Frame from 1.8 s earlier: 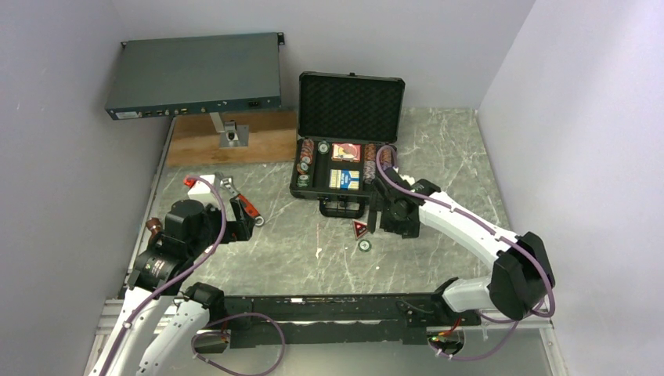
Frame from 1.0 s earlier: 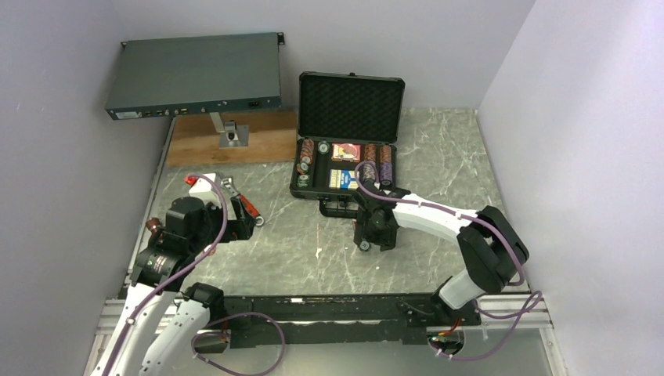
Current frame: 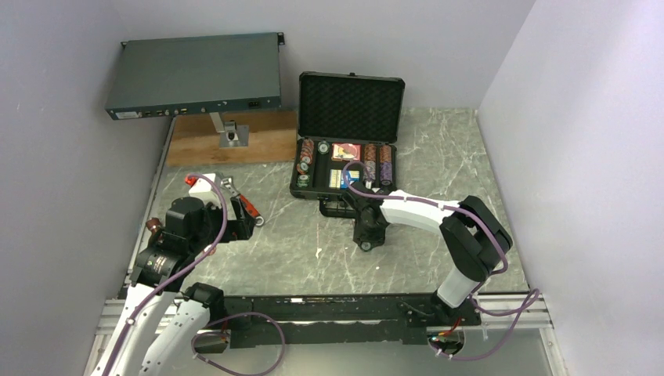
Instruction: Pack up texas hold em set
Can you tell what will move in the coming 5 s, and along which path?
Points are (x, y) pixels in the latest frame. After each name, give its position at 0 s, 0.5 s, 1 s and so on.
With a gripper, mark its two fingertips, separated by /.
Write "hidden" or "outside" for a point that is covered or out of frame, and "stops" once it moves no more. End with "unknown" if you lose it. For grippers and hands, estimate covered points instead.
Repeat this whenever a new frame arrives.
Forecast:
green poker chip: (366, 246) (365, 247) (352, 240) (291, 231) hidden hidden (268, 228) stops
robot's left gripper: (225, 220)/(255, 219) (225, 220)/(255, 219) (225, 220)/(255, 219) (225, 220)/(255, 219) (232, 227)/(262, 225) (250, 234)/(275, 232) (260, 225)/(280, 224) (262, 229)/(278, 227) (266, 228)/(275, 227) (268, 226)/(271, 226) (262, 226)/(280, 225)
robot's right gripper: (360, 244)/(371, 245) (360, 244)/(371, 245) (359, 235)/(370, 236) (359, 210)/(364, 210) (352, 212)/(377, 215) (368, 221)/(394, 226) (380, 225)/(407, 231) (385, 231)/(412, 237) (384, 232)/(411, 237) (381, 226)/(407, 232) (379, 226)/(405, 231)

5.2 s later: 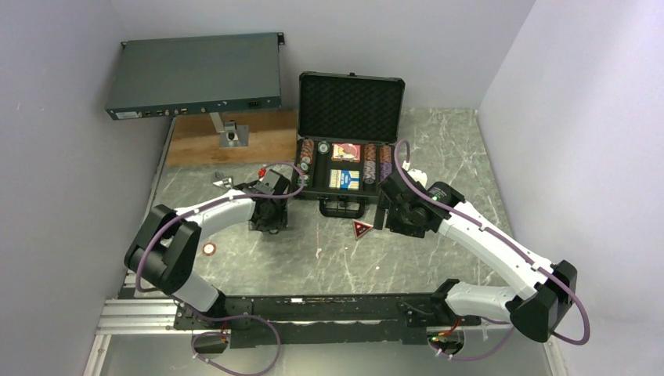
green poker chip: (273, 228) (273, 228) (273, 228) (275, 227) (288, 215) (309, 203) (289, 246) (287, 248) hidden hidden hidden
robot's left gripper: (262, 228)/(281, 228) (265, 228)/(281, 228) (268, 227)/(280, 227) (270, 228)/(281, 228) (275, 214)/(285, 214) (291, 185)/(299, 185) (284, 190)/(304, 191) (276, 242)/(296, 247) (277, 249)/(296, 253) (282, 247)/(294, 250) (284, 246)/(293, 249)

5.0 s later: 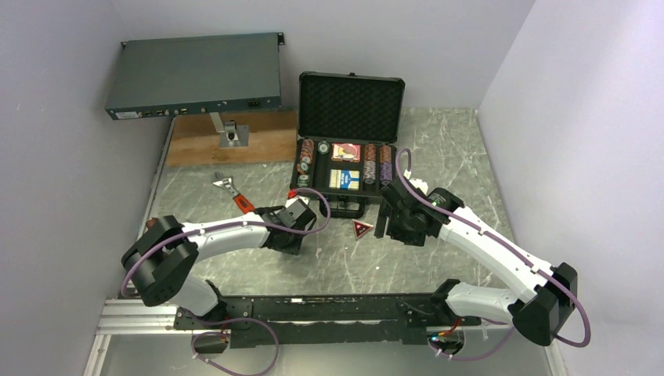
green poker chip: hidden hidden hidden (294, 246) (294, 246) (294, 246) (292, 245) hidden (351, 243) stops
robot's left gripper: (284, 246)/(294, 249) (280, 240)/(296, 244) (280, 240)/(296, 245) (280, 240)/(299, 244) (283, 240)/(301, 245) (290, 241)/(300, 245) (288, 241)/(298, 245) (296, 225)/(306, 229) (305, 192)/(313, 194) (303, 192)/(320, 197) (329, 220)/(346, 232)
robot's right gripper: (379, 235)/(405, 241) (379, 235)/(404, 241) (379, 235)/(404, 241) (379, 234)/(405, 240) (379, 235)/(405, 241) (380, 235)/(405, 241) (380, 236)/(405, 242) (381, 237)/(406, 243) (382, 237)/(407, 243) (385, 239)/(410, 246) (403, 205)/(431, 216)

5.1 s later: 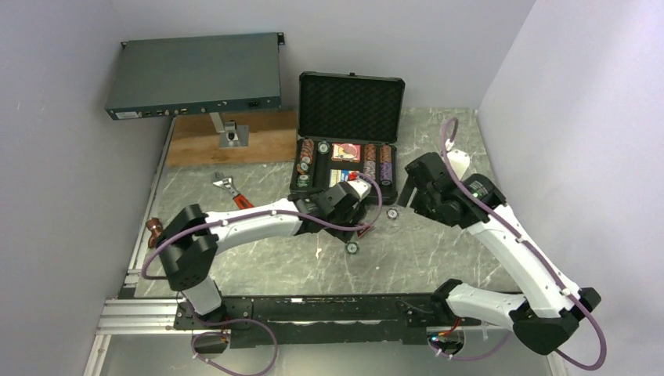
robot's left gripper: (333, 221)/(351, 233) (344, 238)/(359, 251) (346, 242)/(358, 253) (346, 241)/(358, 251) (347, 242)/(356, 250) (340, 241)/(349, 248) (339, 227)/(349, 234) (332, 208)/(343, 214) (347, 230)/(361, 244) (354, 242)/(366, 258) (354, 245)/(365, 260)
robot's right gripper: (406, 200)/(434, 211) (420, 210)/(449, 224) (416, 218)/(445, 231) (416, 220)/(444, 233) (419, 223)/(447, 237) (420, 225)/(448, 239) (418, 224)/(446, 238) (414, 222)/(441, 236) (411, 208)/(440, 222) (417, 198)/(447, 212) (420, 202)/(450, 217)

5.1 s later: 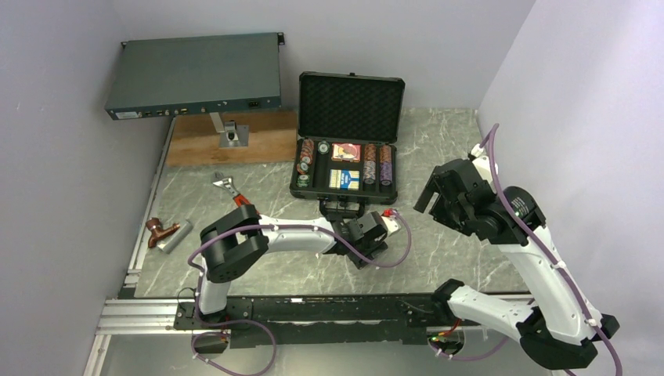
green poker chip: hidden hidden hidden hidden hidden hidden (347, 249) (342, 249) (334, 247) (330, 239) hidden
robot's left gripper: (354, 245)/(365, 260) (357, 246)/(365, 258) (358, 247)/(365, 256) (351, 247)/(358, 256) (345, 240)/(354, 252) (345, 239)/(358, 250) (343, 245)/(355, 254) (343, 246)/(353, 252) (331, 245)/(340, 252) (326, 233)/(336, 238) (318, 202)/(329, 207)

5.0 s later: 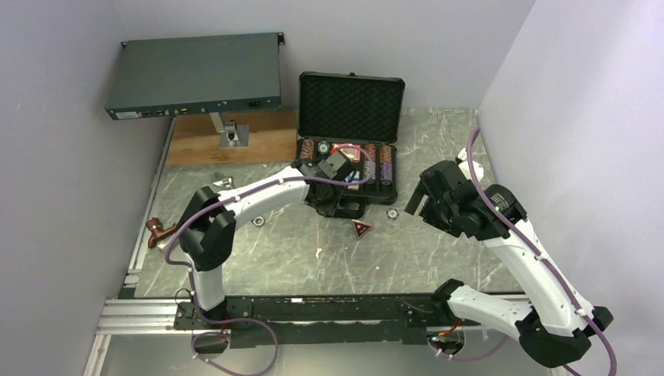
red triangular all-in button: (361, 228) (361, 228) (361, 228) (361, 228) (361, 228) (361, 228) (361, 228) (361, 228) (359, 230) (347, 240) (347, 246)
robot's left gripper: (318, 207)/(329, 211) (315, 182)/(326, 185) (313, 182)/(320, 185) (307, 177)/(326, 184) (277, 184)/(307, 194) (238, 218)/(269, 227) (218, 227)/(251, 229) stops
robot's right gripper: (411, 207)/(439, 221) (411, 207)/(439, 221) (413, 210)/(441, 225) (407, 209)/(436, 223) (389, 209)/(416, 220) (358, 214)/(389, 221) (354, 228)/(381, 240) (352, 226)/(375, 240) (351, 223)/(367, 229) (334, 242)/(352, 239) (331, 251)/(358, 247)

